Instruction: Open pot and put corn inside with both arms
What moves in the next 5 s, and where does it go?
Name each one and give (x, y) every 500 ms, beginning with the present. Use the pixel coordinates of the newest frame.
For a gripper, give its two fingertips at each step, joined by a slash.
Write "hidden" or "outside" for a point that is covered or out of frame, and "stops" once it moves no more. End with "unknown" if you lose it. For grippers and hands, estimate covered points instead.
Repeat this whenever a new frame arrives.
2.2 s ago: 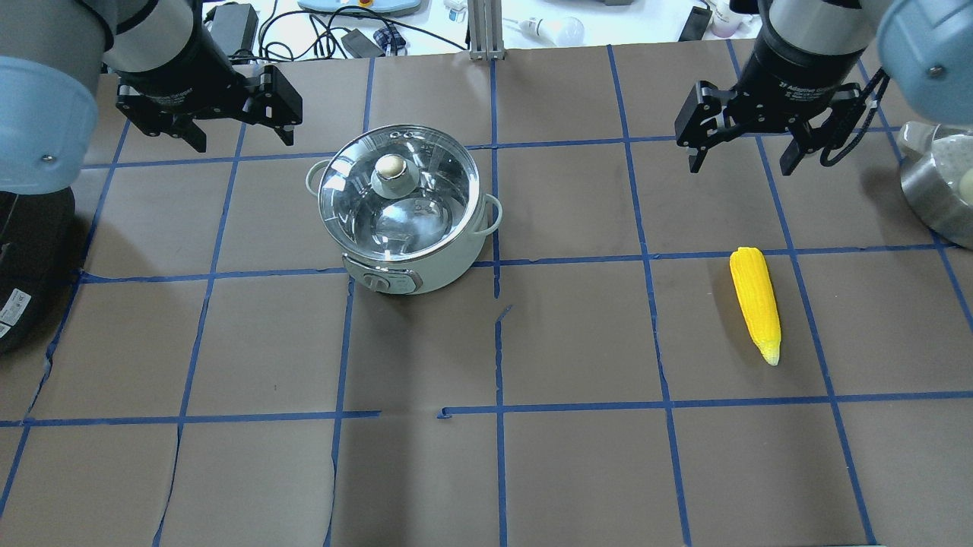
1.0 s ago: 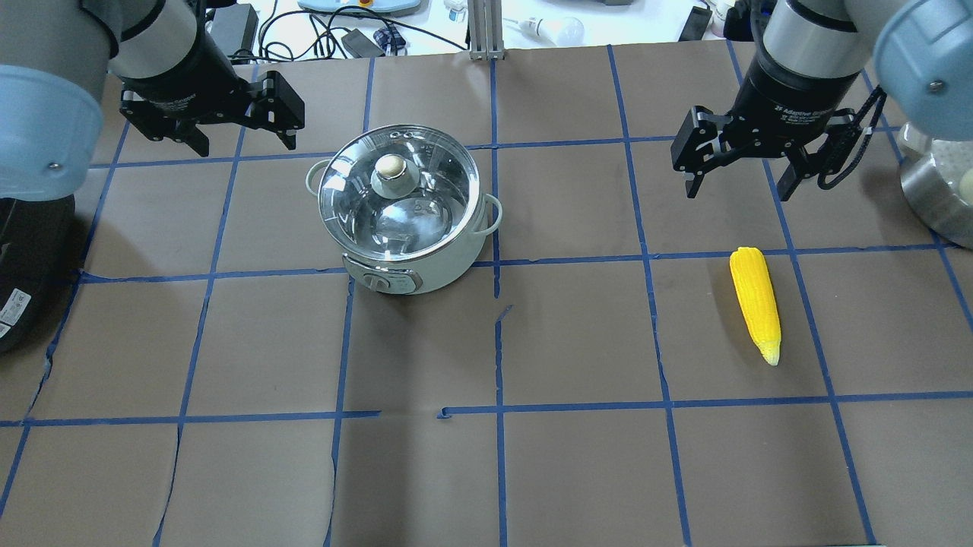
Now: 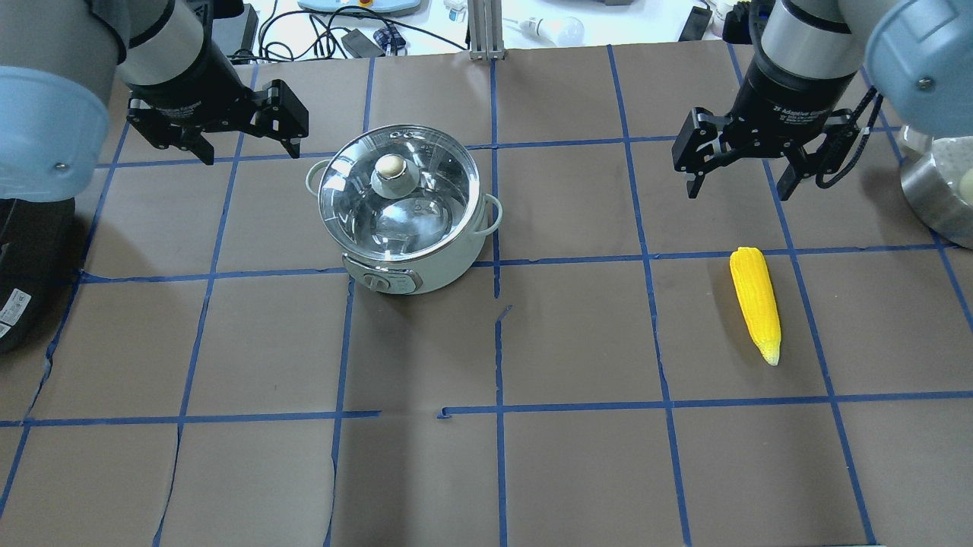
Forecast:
glass pot lid: (398, 193) (398, 193) (398, 193) (398, 193) (398, 193) (395, 188) (377, 176) (281, 154) (175, 165) (143, 199) (162, 226)
yellow corn cob: (756, 304) (756, 304) (756, 304) (756, 304) (756, 304) (756, 304) (756, 303) (753, 275) (701, 208) (556, 156) (434, 172)
robot's left gripper: (216, 159)/(294, 152) (246, 158)/(320, 146) (322, 151)/(387, 139) (365, 166)/(424, 157) (364, 168)/(422, 161) (373, 168)/(409, 165) (363, 148)/(395, 146) (244, 116)/(281, 111) (134, 137)/(171, 133) (111, 178)/(144, 174) (139, 205)/(167, 203)
robot's right gripper: (694, 192)/(776, 194) (703, 180)/(784, 186) (736, 210)/(807, 214) (739, 255)/(801, 252) (730, 284)/(786, 275) (730, 288)/(784, 279) (730, 295)/(775, 288) (742, 273)/(769, 271) (695, 182)/(725, 183) (545, 133)/(570, 138) (434, 149)/(457, 152)

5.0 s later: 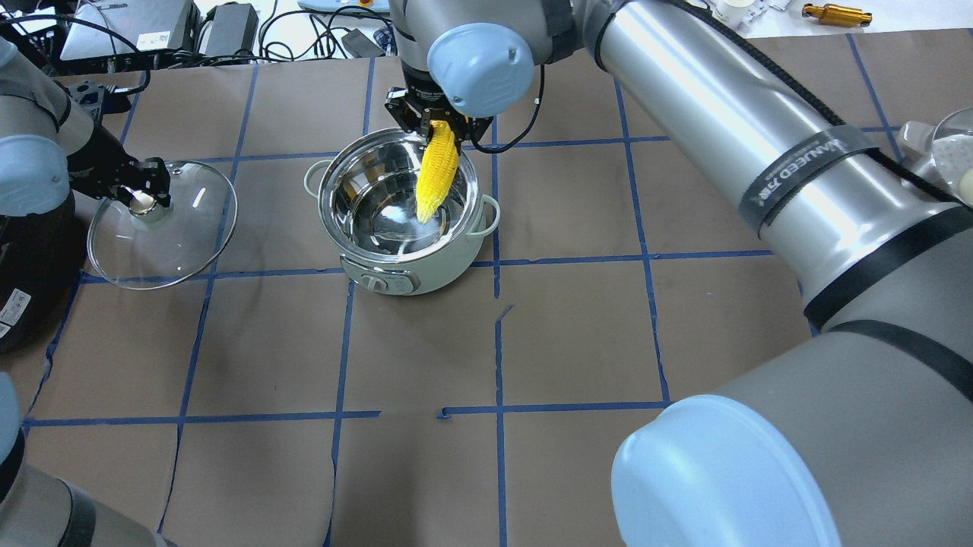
glass pot lid: (161, 225) (178, 236) (185, 238) (191, 239) (211, 231) (212, 232) (213, 235) stops
yellow corn cob: (436, 170) (409, 194) (405, 202) (403, 208) (411, 209) stops
robot's left gripper: (137, 204)/(166, 202) (155, 217)/(182, 214) (162, 217)/(189, 216) (170, 218)/(195, 217) (188, 212)/(214, 211) (193, 210)/(219, 210) (191, 216)/(217, 215) (168, 201)/(219, 198) (180, 150)/(242, 145) (219, 129)/(293, 123) (216, 156)/(293, 150)
robot's right gripper: (438, 148)/(461, 151) (401, 172)/(424, 170) (395, 190)/(416, 187) (393, 194)/(418, 190) (376, 187)/(432, 180) (411, 150)/(473, 146) (547, 138)/(615, 143) (658, 172)/(734, 180) (690, 174)/(774, 181) (685, 176)/(768, 182) (679, 175)/(763, 181)

